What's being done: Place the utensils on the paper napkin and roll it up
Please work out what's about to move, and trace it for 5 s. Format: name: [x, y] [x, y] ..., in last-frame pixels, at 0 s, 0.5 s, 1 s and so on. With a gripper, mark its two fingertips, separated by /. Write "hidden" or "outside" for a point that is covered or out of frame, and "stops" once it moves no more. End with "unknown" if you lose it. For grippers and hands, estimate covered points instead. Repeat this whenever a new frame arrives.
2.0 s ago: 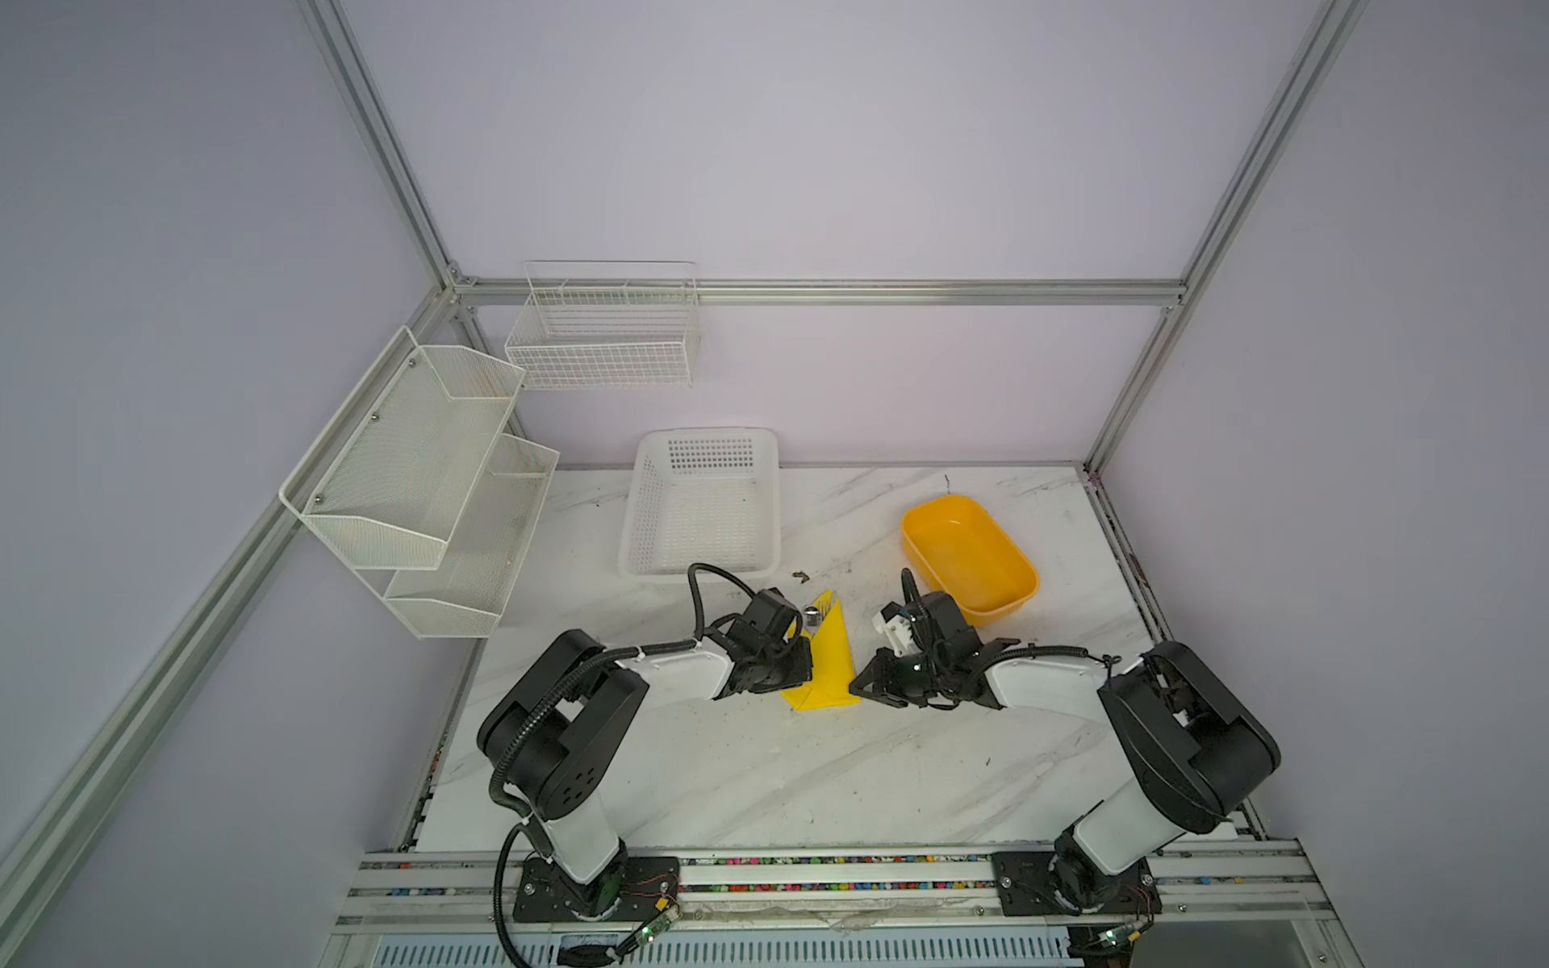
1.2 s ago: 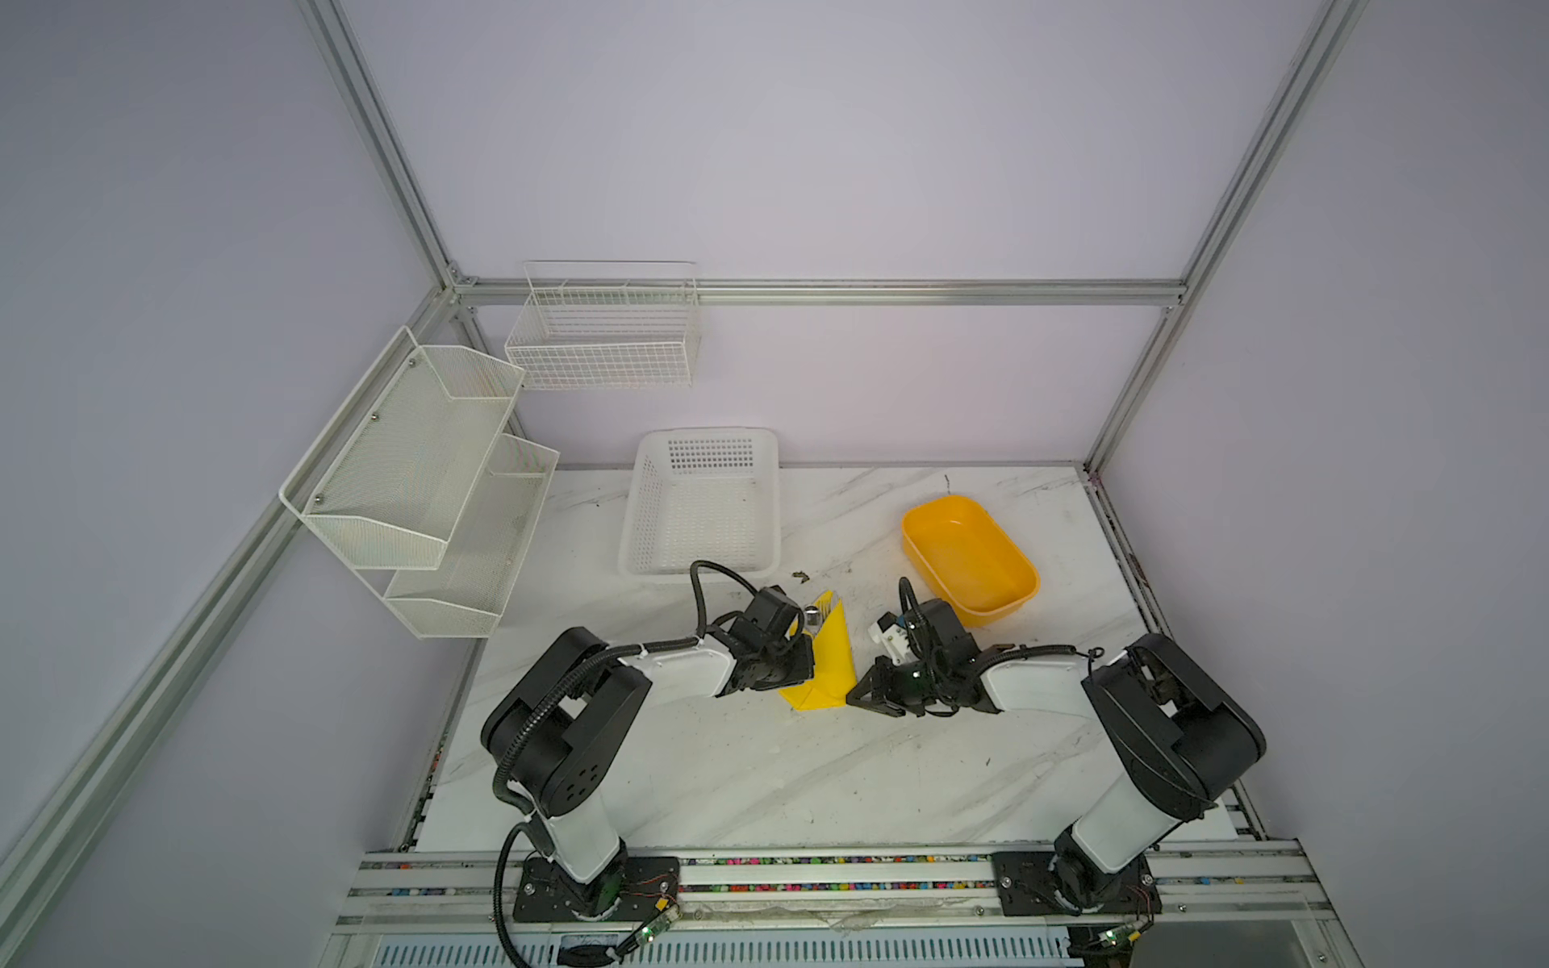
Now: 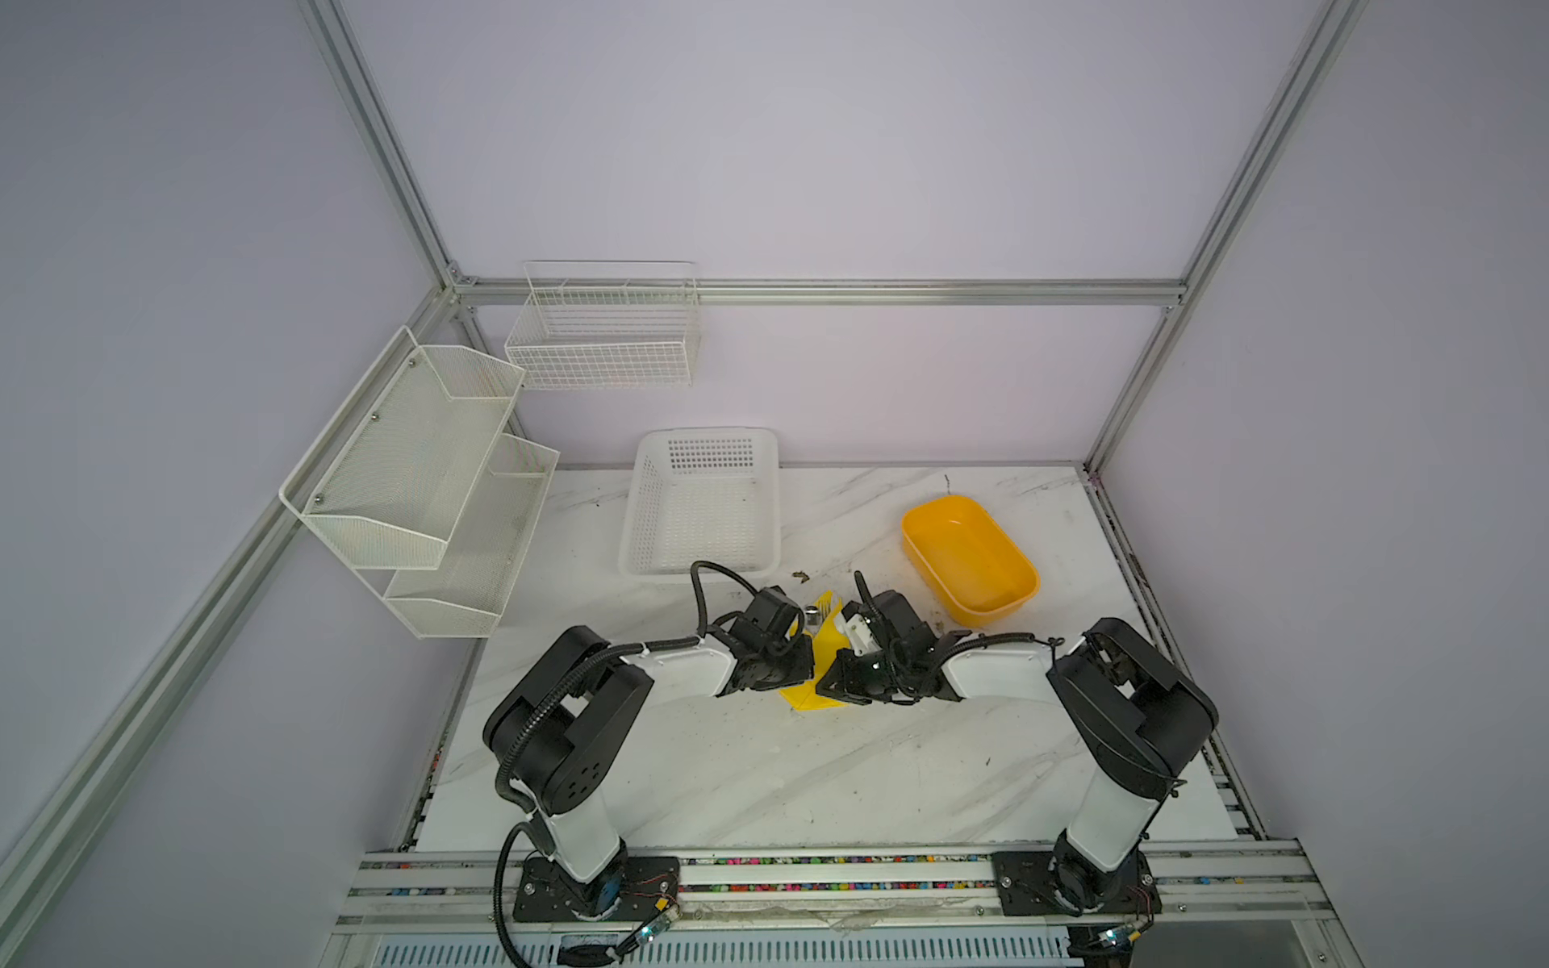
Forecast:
robot's left gripper: [807, 668]/[808, 667] [807, 668]/[808, 667] [807, 668]/[808, 667] [807, 668]/[808, 667] [802, 667]/[814, 665] [775, 652]/[803, 645] [754, 667]/[783, 656] [755, 674]/[779, 663] [765, 667]/[777, 661] [776, 661]/[777, 661] [786, 660]/[787, 659]

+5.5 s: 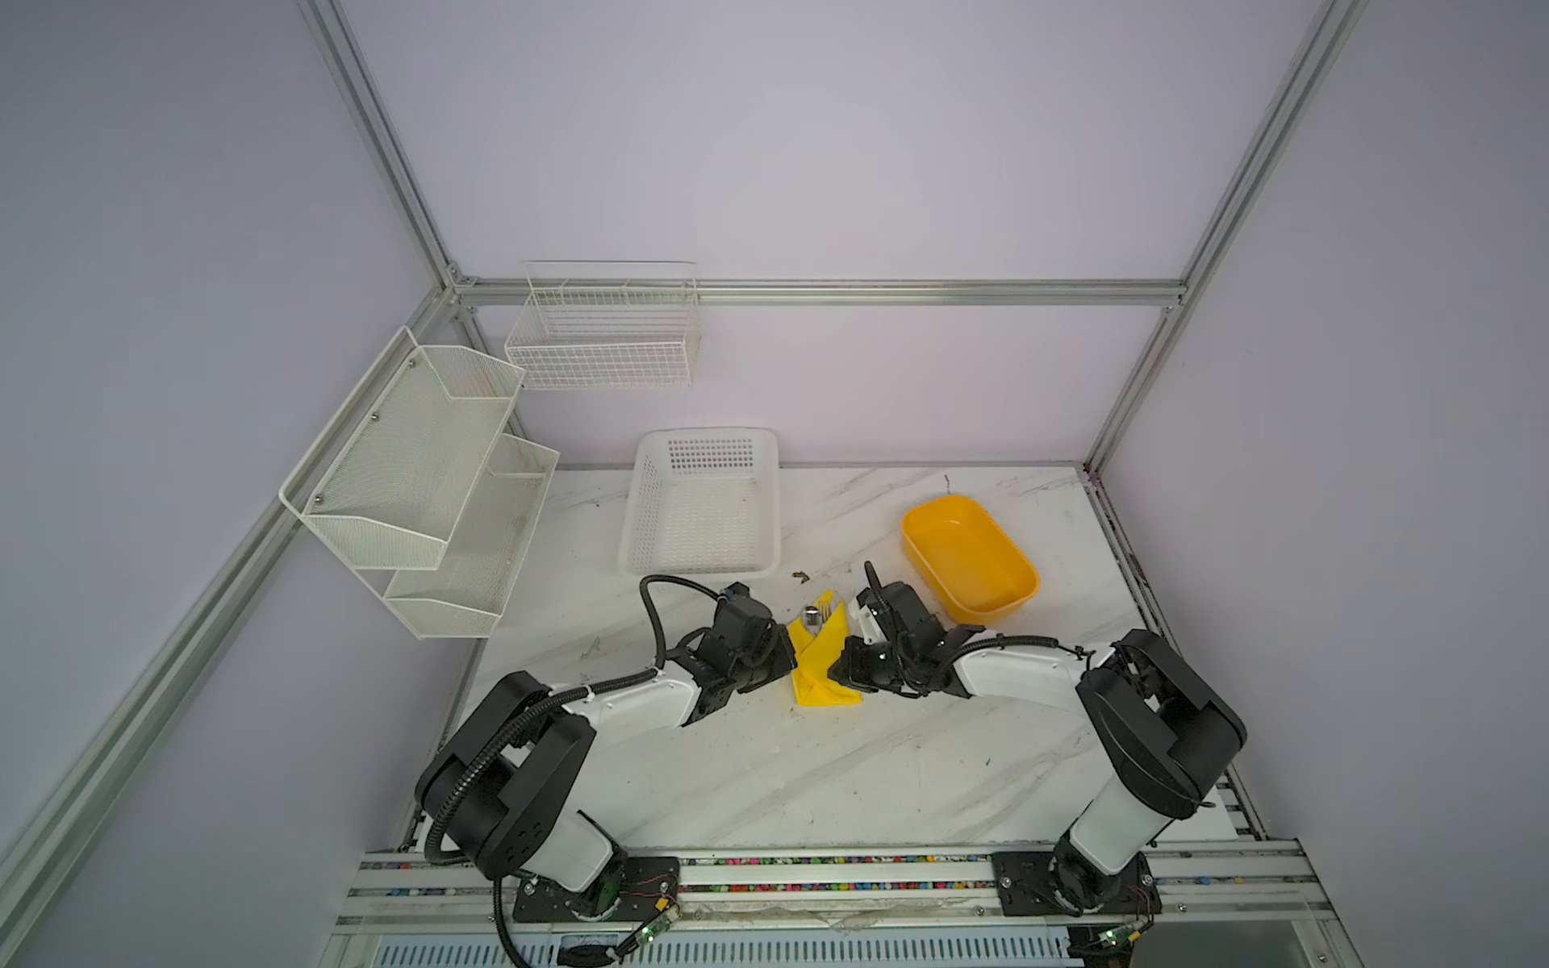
robot's left gripper: [792, 652]/[793, 651] [796, 651]/[797, 650] [819, 639]/[820, 638] [827, 639]/[828, 639] [828, 638]/[829, 638] [848, 633]/[850, 633] [856, 638]/[857, 638] stops
robot's right gripper: [830, 673]/[831, 673] [828, 682]/[829, 683] [828, 683]/[829, 683] [836, 681]/[838, 681] [847, 680]/[849, 680] [846, 681]/[847, 681] [845, 682]/[847, 682] [845, 682]/[847, 682] [849, 683]/[850, 683] [861, 673]/[875, 680] [849, 675]/[869, 688]

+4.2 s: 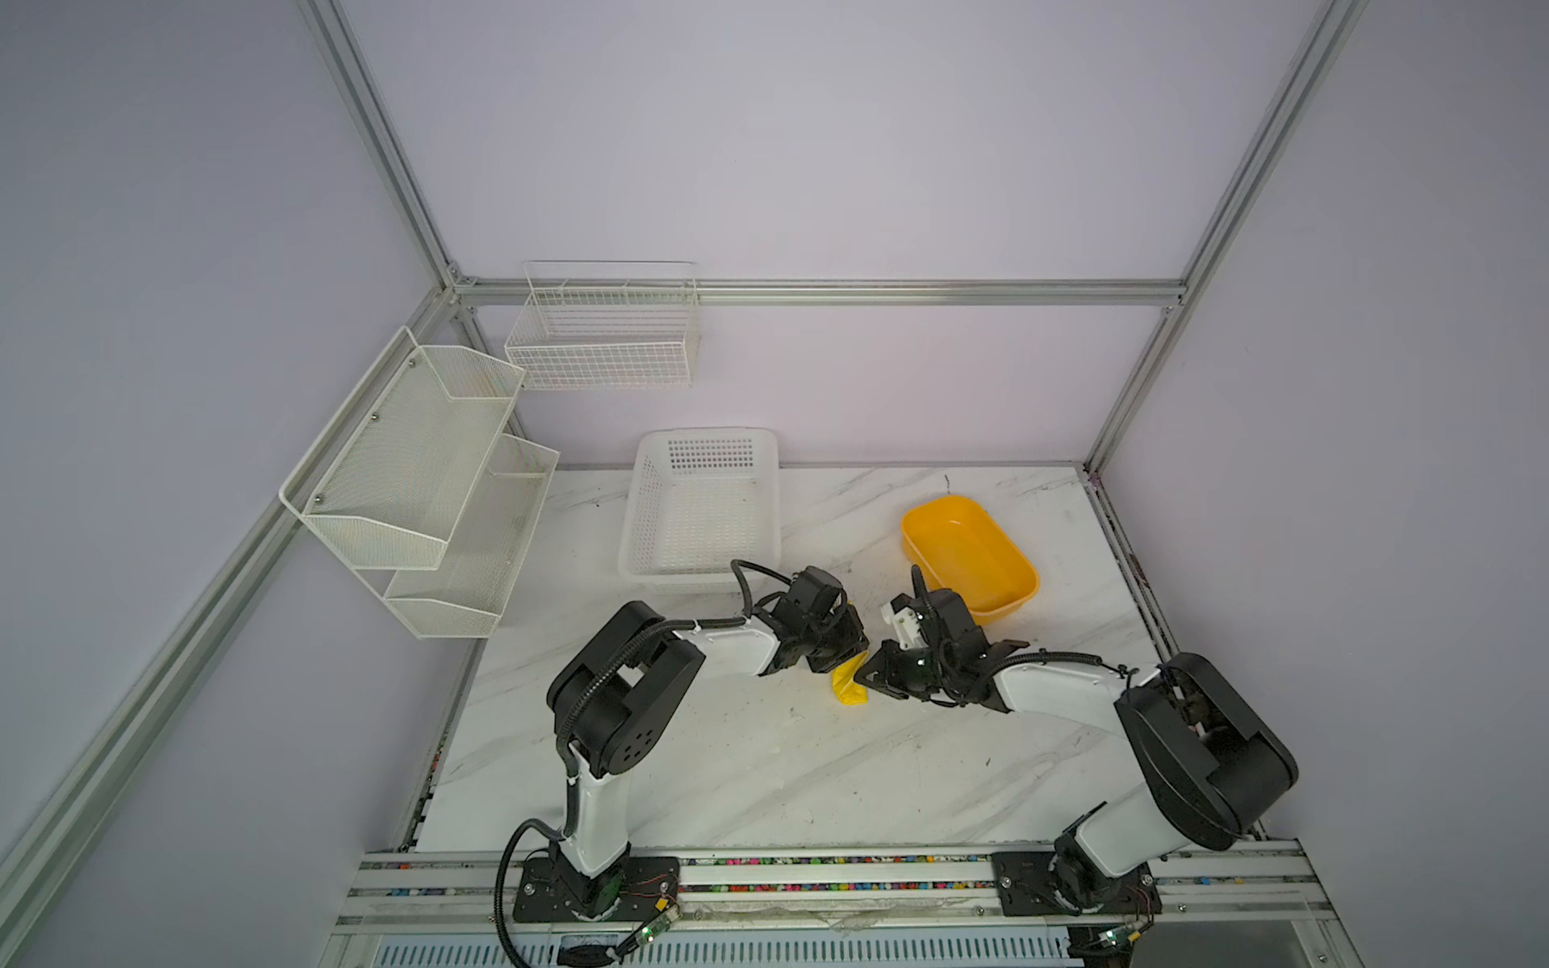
robot's left gripper: [867, 643]/[868, 643] [867, 643]/[868, 643] [866, 644]/[867, 644] [868, 644]/[869, 643] [870, 643]/[871, 642] [870, 643]/[872, 643] [871, 644]/[872, 643] [858, 647]/[880, 634] [837, 630]/[857, 619] [835, 675]/[850, 668] [841, 689]/[855, 683]

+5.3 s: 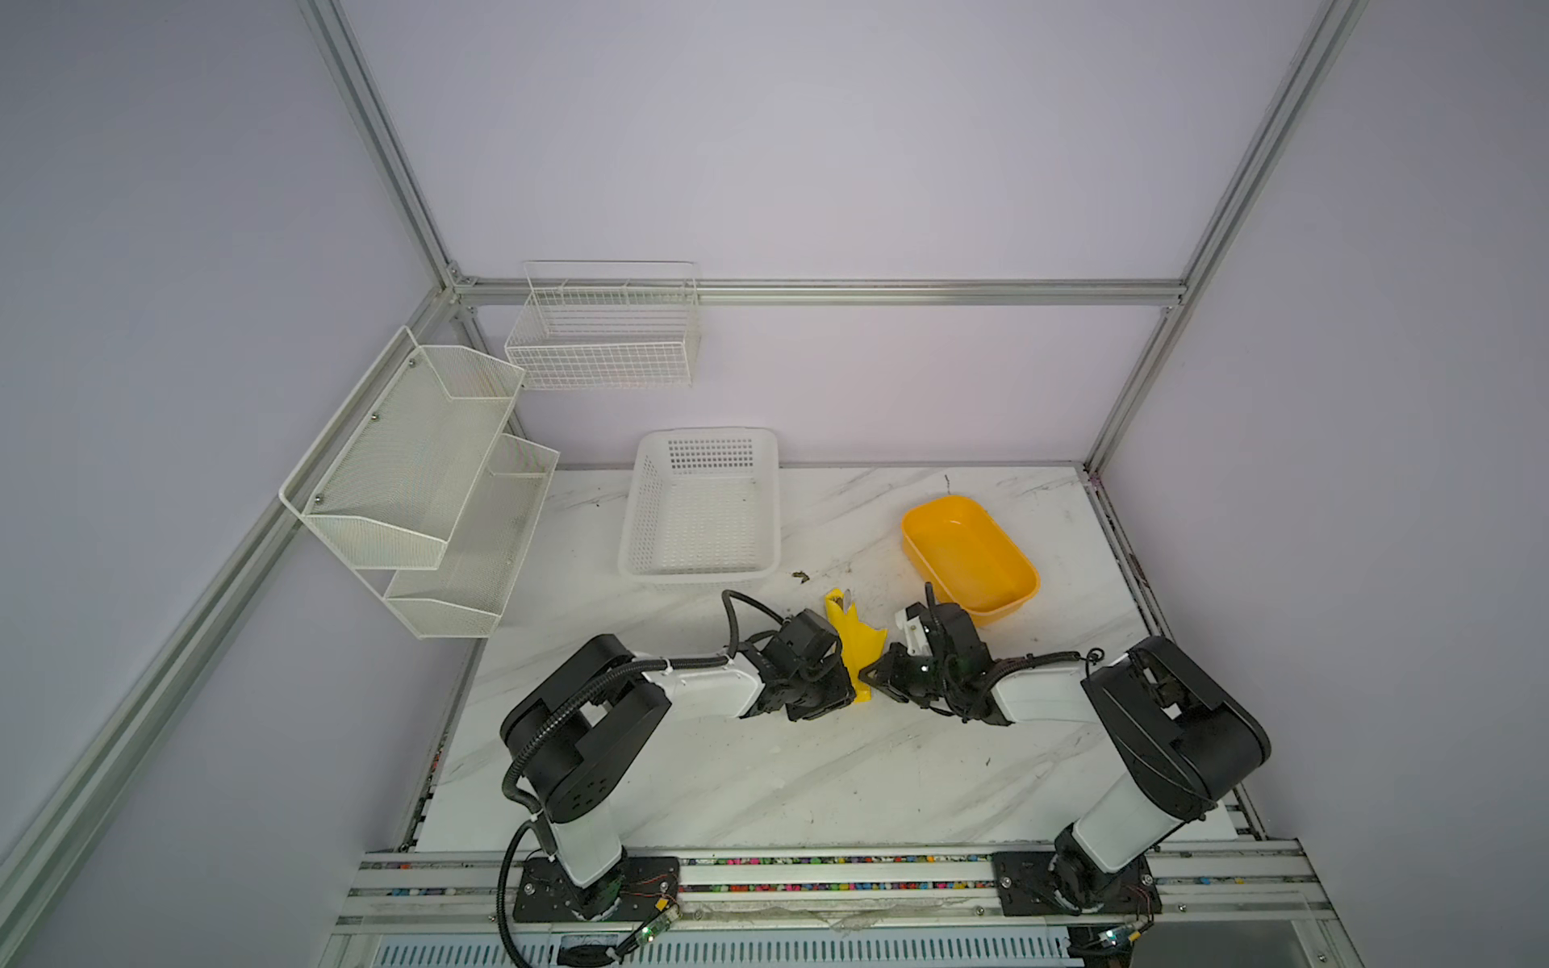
robot's left gripper: [841, 701]/[855, 695] [845, 707]/[856, 703] [828, 702]/[854, 689] [838, 697]/[855, 689] [843, 697]/[853, 693] [848, 698]/[857, 694] [832, 696]/[856, 687] [800, 655]/[829, 639] [824, 647]/[845, 635] [827, 646]/[837, 640] [823, 643]/[846, 631]

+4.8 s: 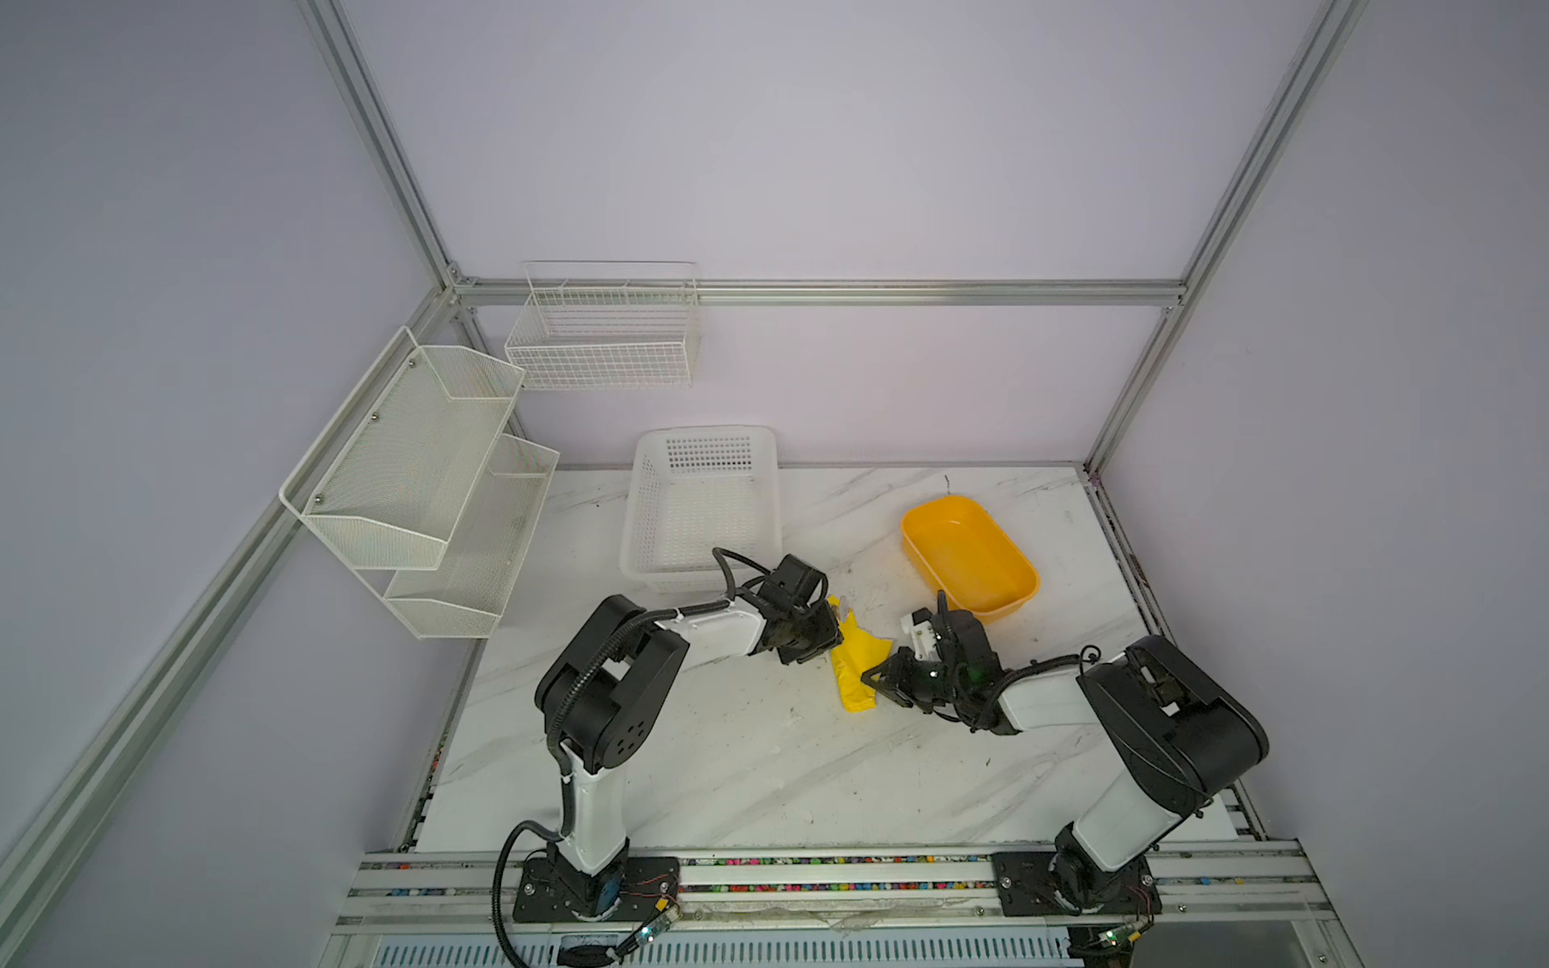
robot's left gripper: [825, 646]/[843, 637] [832, 662]/[857, 652] [830, 678]/[845, 672] [832, 677]/[851, 670] [836, 677]/[851, 671] [840, 675]/[855, 670] [840, 675]/[855, 669] [840, 674]/[855, 669] [810, 661]/[839, 650] [795, 662]/[832, 646] [793, 644]/[828, 624]
robot's right gripper: [863, 678]/[865, 680] [863, 678]/[865, 680] [863, 678]/[866, 681] [863, 679]/[866, 681] [864, 676]/[872, 682] [863, 657]/[880, 671] [852, 653]/[864, 662] [853, 658]/[858, 661] [858, 661]/[860, 662] [862, 659]/[863, 659] [861, 643]/[862, 644]

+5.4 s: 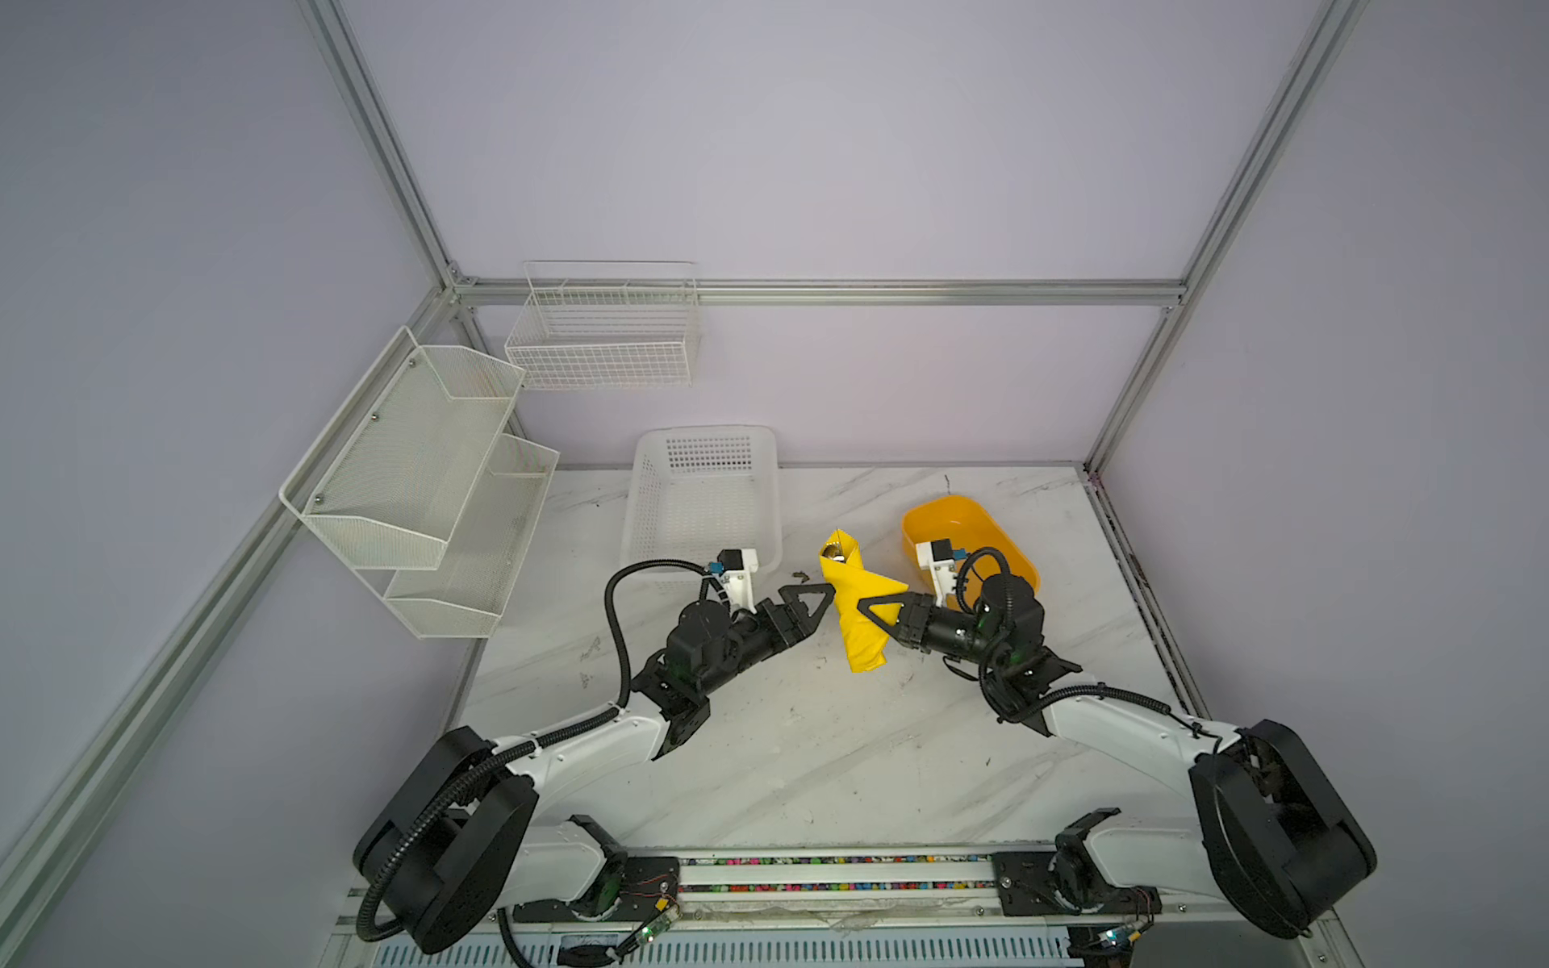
metal spoon: [849, 588] [842, 569] stops
robot's left gripper: [808, 606]/[834, 590] [831, 604]/[850, 594] [840, 599]/[852, 589] [848, 585]/[855, 577] [849, 583]/[853, 577] [848, 584]/[853, 577] [850, 578]/[852, 575] stops

